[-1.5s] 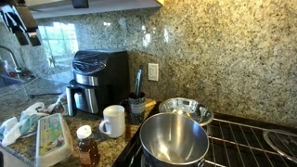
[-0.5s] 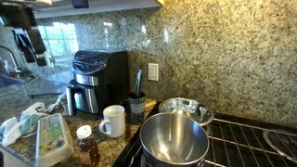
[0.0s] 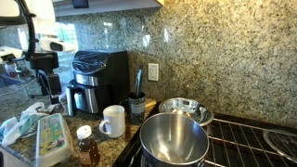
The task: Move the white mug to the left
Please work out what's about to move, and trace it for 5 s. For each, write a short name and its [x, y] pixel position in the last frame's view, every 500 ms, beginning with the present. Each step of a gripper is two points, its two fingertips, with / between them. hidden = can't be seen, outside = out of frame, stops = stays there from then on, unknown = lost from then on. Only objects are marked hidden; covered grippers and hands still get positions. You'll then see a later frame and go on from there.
gripper: [56, 103]/[47, 95] [68, 118]/[59, 108] [77, 126]/[68, 115] [77, 125]/[68, 114] [86, 125]/[73, 116] [104, 135]/[89, 126] [120, 145]/[103, 135] [119, 138]/[102, 130] [118, 136]/[100, 128] [116, 133]/[101, 127] [108, 132]/[103, 130]

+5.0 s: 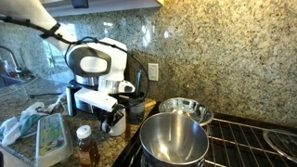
white mug: [115, 120] [115, 119] [114, 118] [111, 113] [106, 106] [94, 103] [72, 103] [49, 103] [36, 105] [36, 104] [47, 101]
egg carton: [53, 140] [53, 140] [53, 140] [53, 140] [53, 140] [53, 140] [53, 140] [53, 140] [53, 140] [55, 138] [58, 134]
gripper: [108, 132]/[103, 130] [107, 132]/[104, 131] [107, 131]/[104, 130] [104, 125]/[100, 123] [97, 116]/[93, 115] [82, 110]/[78, 109] [56, 111]/[53, 109] [30, 110]/[27, 108] [12, 115]/[7, 113] [22, 113]/[17, 112] [46, 110]/[41, 109]

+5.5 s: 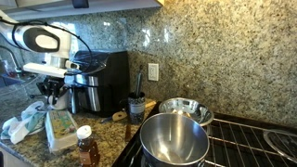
white mug: [59, 97] [57, 97] [53, 98] [51, 98] [50, 99] [51, 101] [53, 103] [54, 104] [55, 105] stops
egg carton: [62, 130] [63, 129] [63, 128] [63, 128] [63, 128] [63, 129] [65, 132] [66, 134] [67, 137] stops
gripper: [55, 104]/[50, 103] [53, 103]/[49, 103] [50, 102]/[46, 102] [47, 102]/[43, 101] [47, 106]/[43, 105] [50, 109]/[45, 109] [52, 110]/[48, 110] [55, 112]/[51, 112] [56, 115]/[52, 115] [58, 115]/[52, 116] [63, 115]/[45, 116]

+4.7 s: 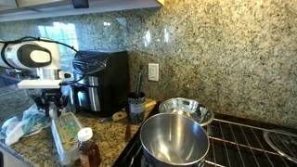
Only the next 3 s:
gripper: [60, 115]/[49, 116] [63, 116]/[45, 117] [63, 115]/[45, 114] [61, 115]/[43, 113] [69, 118]/[52, 113] [77, 116]/[63, 109] [75, 112]/[62, 104]

